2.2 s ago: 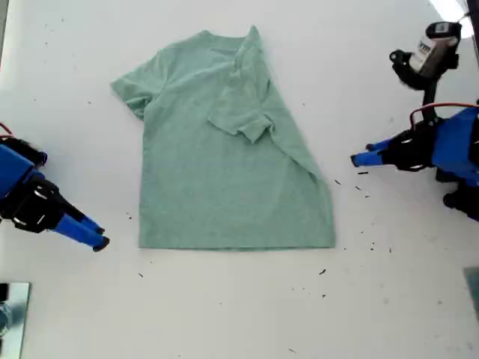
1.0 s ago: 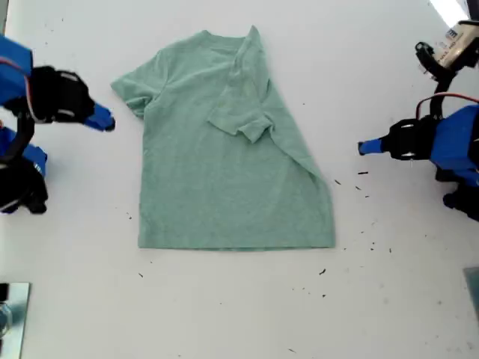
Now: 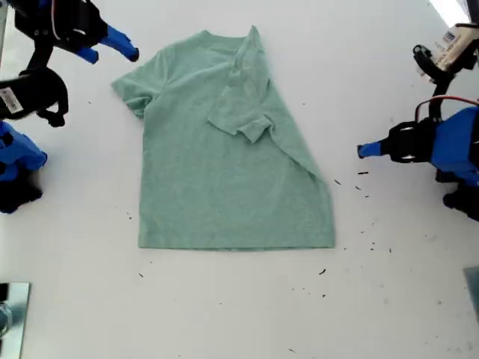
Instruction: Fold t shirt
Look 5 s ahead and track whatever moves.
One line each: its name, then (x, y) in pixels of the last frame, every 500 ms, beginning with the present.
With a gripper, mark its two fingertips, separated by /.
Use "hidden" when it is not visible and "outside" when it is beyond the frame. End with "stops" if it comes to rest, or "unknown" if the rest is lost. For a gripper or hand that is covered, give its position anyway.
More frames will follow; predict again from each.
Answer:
green t-shirt: (223, 151) (222, 150) (216, 146) (218, 147) (226, 156) (226, 156) (226, 156) (226, 156) (226, 156) (226, 156) (247, 162)
robot's left gripper: (118, 58)/(93, 58) (132, 96)/(111, 96) (142, 53)/(142, 53) (191, 67)/(190, 67) (256, 101)/(246, 99) (174, 64)/(168, 64) (134, 164)/(134, 164) stops
robot's right gripper: (365, 152)/(363, 152) (365, 155)/(363, 155) (365, 155)/(363, 155) (365, 156)/(363, 156) (365, 157)/(363, 157) (365, 158)/(363, 158) (362, 158)/(361, 158) (368, 138)/(366, 139) (342, 153)/(317, 164) (329, 212)/(307, 219) (338, 220)/(337, 221)

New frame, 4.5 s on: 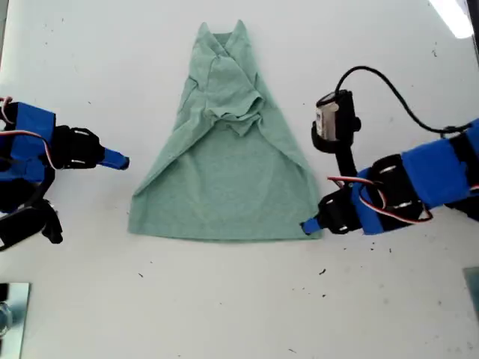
green t-shirt: (226, 156) (248, 162) (266, 167) (258, 165) (254, 165) (254, 165) (254, 165) (254, 165) (252, 164) (244, 161) (240, 157)
robot's left gripper: (133, 165)/(133, 165) (133, 165)/(133, 165) (133, 165)/(133, 165) (133, 165)/(133, 165) (133, 164)/(133, 164) (134, 164)/(134, 164) (142, 178)/(142, 178) (185, 242)/(166, 231) (196, 247)/(172, 235) (185, 243)/(179, 241) (195, 239)/(195, 238)
robot's right gripper: (330, 213)/(309, 220) (340, 220)/(338, 221) (380, 200)/(378, 201) (296, 222)/(294, 223) (301, 228)/(279, 245) (368, 163)/(364, 165) (378, 162)/(376, 163) (377, 162)/(375, 162) (377, 162)/(375, 163) (373, 161)/(371, 162) (372, 161)/(370, 162)

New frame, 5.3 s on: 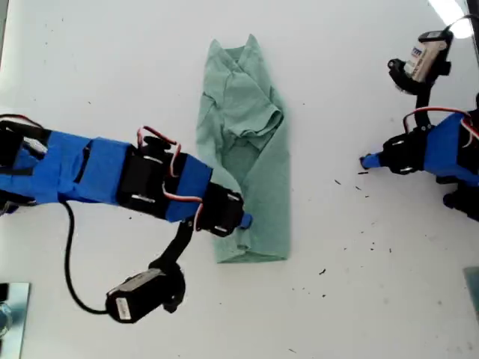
green t-shirt: (245, 151) (246, 151) (246, 151) (246, 151) (246, 151) (245, 151) (245, 152) (243, 169) (238, 202) (235, 173) (233, 158)
robot's left gripper: (249, 229)/(249, 229) (274, 230)/(259, 218) (188, 186)/(178, 184) (145, 192)/(145, 192) (212, 233)/(196, 224) (225, 240)/(205, 228) (234, 236)/(227, 232) (233, 267)/(233, 267) (225, 310)/(224, 310) (242, 193)/(242, 193) (199, 88)/(181, 87)
robot's right gripper: (372, 161)/(370, 162) (372, 161)/(370, 162) (372, 161)/(370, 162) (375, 163)/(373, 164) (328, 181)/(312, 194) (299, 213)/(278, 229) (283, 229)/(265, 240) (271, 249)/(270, 251) (267, 280)/(266, 281) (246, 145)/(245, 146) (309, 64)/(292, 67)

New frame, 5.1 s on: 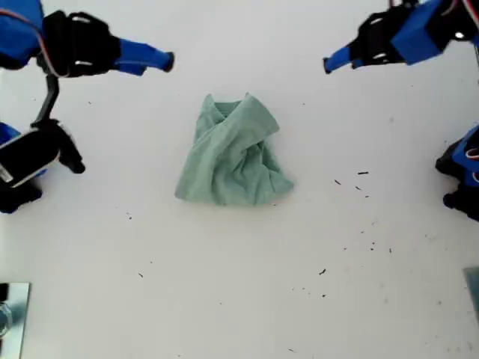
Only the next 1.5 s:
robot's left gripper: (166, 72)/(151, 73) (131, 146)/(126, 147) (133, 171)/(128, 172) (133, 176)/(127, 176)
robot's right gripper: (345, 55)/(329, 56) (378, 119)/(368, 118) (370, 140)/(361, 139) (369, 145)/(361, 148)

